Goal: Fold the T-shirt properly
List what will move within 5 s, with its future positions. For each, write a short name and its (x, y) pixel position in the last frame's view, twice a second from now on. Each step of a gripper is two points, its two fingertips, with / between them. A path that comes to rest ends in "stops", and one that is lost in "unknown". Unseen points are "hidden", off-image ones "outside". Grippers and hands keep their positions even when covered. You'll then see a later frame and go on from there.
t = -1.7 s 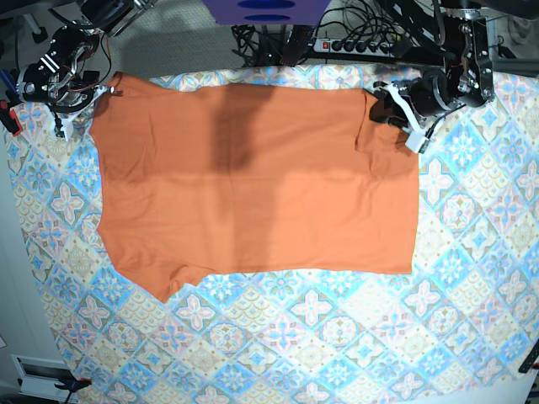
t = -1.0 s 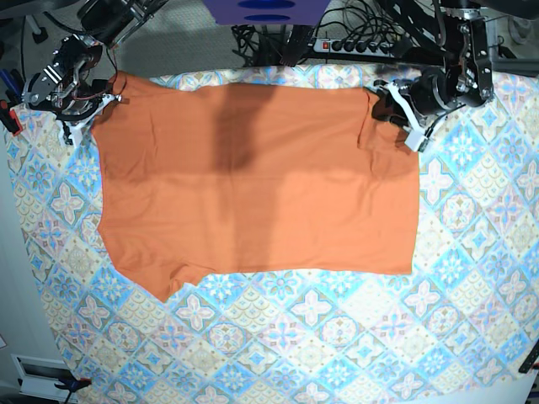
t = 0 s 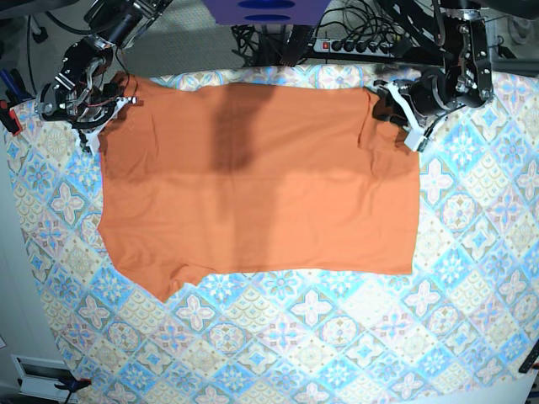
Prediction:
robot's right gripper: (117, 94)/(104, 94) (84, 112)/(66, 113) (93, 109)/(70, 109) (107, 111)/(81, 108) (141, 145)/(118, 146) (132, 106)/(111, 102) (128, 87)/(109, 82) (130, 90)/(112, 86) (135, 90)/(115, 88) (144, 93)/(133, 93) (111, 100)/(109, 100)

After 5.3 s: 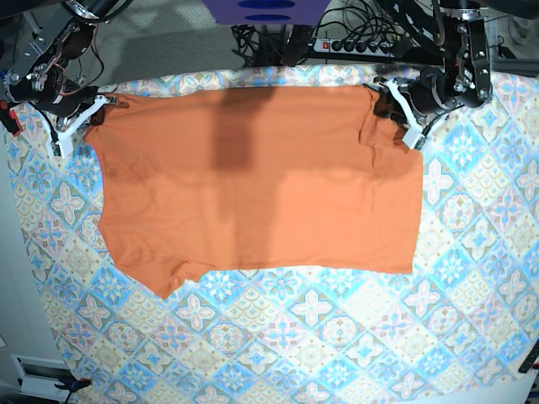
orange T-shirt: (254, 183) (253, 188) (258, 196) (262, 204) (262, 209) (262, 210) (263, 208) stops
robot's left gripper: (380, 104)/(378, 103) (383, 128)/(382, 127) (389, 140)/(387, 139) (402, 142)/(400, 142) (406, 161)/(405, 160) (406, 168)/(404, 167) (411, 164)/(397, 159) (426, 165)/(410, 160) (425, 165)/(409, 160) (431, 171)/(405, 164) (437, 191)/(410, 182)
robot's right gripper: (101, 110)/(100, 109) (99, 109)/(98, 109) (105, 129)/(104, 129) (121, 163)/(119, 163) (129, 163)/(128, 163) (135, 163)/(134, 163) (140, 161)/(125, 164) (130, 187)/(113, 190) (154, 169)/(139, 174) stops

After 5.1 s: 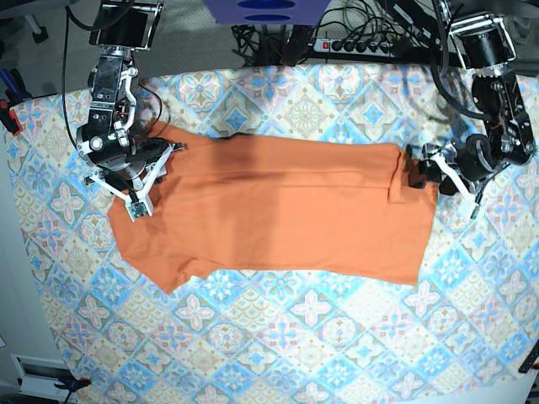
orange T-shirt: (266, 206) (266, 206) (266, 206) (266, 206) (266, 206) (262, 209) (259, 204) (257, 186) (253, 171) (254, 176) (255, 181)
robot's left gripper: (436, 182)/(409, 173) (444, 161)/(417, 153) (438, 165)/(412, 159) (432, 171)/(406, 164) (430, 174)/(404, 166) (400, 173)/(383, 165) (379, 150)/(373, 148) (396, 117)/(390, 114) (403, 108)/(397, 104) (411, 107)/(405, 104) (423, 115)/(417, 112)
robot's right gripper: (154, 168)/(138, 173) (143, 149)/(128, 153) (146, 151)/(130, 154) (145, 141)/(129, 143) (160, 153)/(146, 154) (162, 159)/(154, 160) (154, 154)/(153, 154) (121, 98)/(120, 98) (112, 94)/(111, 95) (106, 111)/(104, 111) (102, 123)/(101, 123)

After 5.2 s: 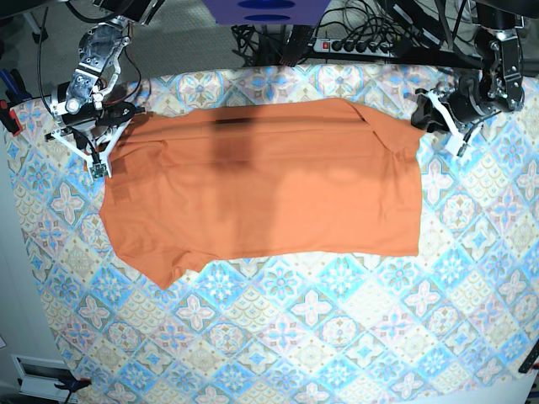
robot's left gripper: (423, 116)/(417, 113) (479, 104)/(472, 103) (436, 95)/(418, 85) (413, 93)/(385, 82) (394, 91)/(368, 85) (387, 107)/(362, 103) (379, 104)/(378, 103) (399, 116)/(389, 111) (445, 141)/(420, 130) (411, 131)/(390, 115) (414, 121)/(394, 106)

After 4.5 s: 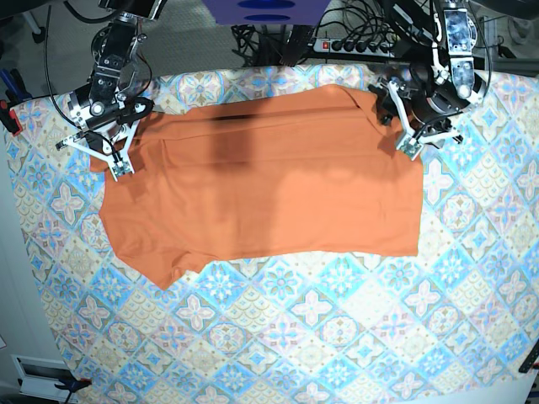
orange T-shirt: (259, 180) (259, 179) (259, 177) (259, 175) (262, 181) (267, 190) (272, 197) (276, 203) stops
robot's left gripper: (411, 131)/(390, 115) (414, 121)/(394, 106) (395, 108)/(374, 91) (386, 93)/(377, 84) (396, 99)/(395, 98) (414, 117)/(413, 117) (433, 137)/(432, 137) (437, 158)/(436, 158) (436, 167)/(435, 167) (448, 178)/(425, 171) (466, 192)/(442, 188)
robot's right gripper: (106, 130)/(105, 130) (106, 130)/(105, 131) (106, 131)/(105, 131) (106, 132)/(105, 132) (106, 132)/(105, 132) (115, 142)/(114, 142) (114, 153)/(113, 154) (131, 172)/(130, 173) (142, 161)/(141, 161) (152, 176)/(135, 181) (140, 207)/(120, 212)

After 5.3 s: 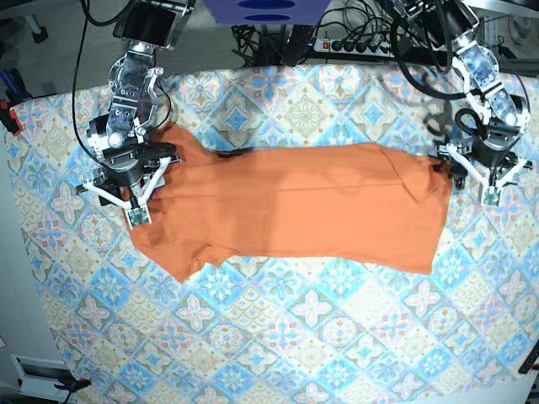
robot's left gripper: (482, 183)/(456, 178) (468, 140)/(444, 136) (458, 139)/(437, 138) (441, 155)/(421, 154) (442, 166)/(422, 165) (434, 166)/(414, 164) (441, 167)/(421, 165) (441, 167)/(421, 165) (417, 170)/(400, 167) (415, 166)/(409, 165) (412, 151)/(408, 150)
robot's right gripper: (139, 188)/(120, 193) (140, 157)/(110, 165) (128, 156)/(99, 167) (129, 151)/(100, 162) (152, 159)/(123, 173) (146, 156)/(117, 165) (144, 163)/(116, 165) (157, 165)/(132, 163) (160, 167)/(135, 165) (159, 166)/(156, 166) (151, 143)/(150, 143)

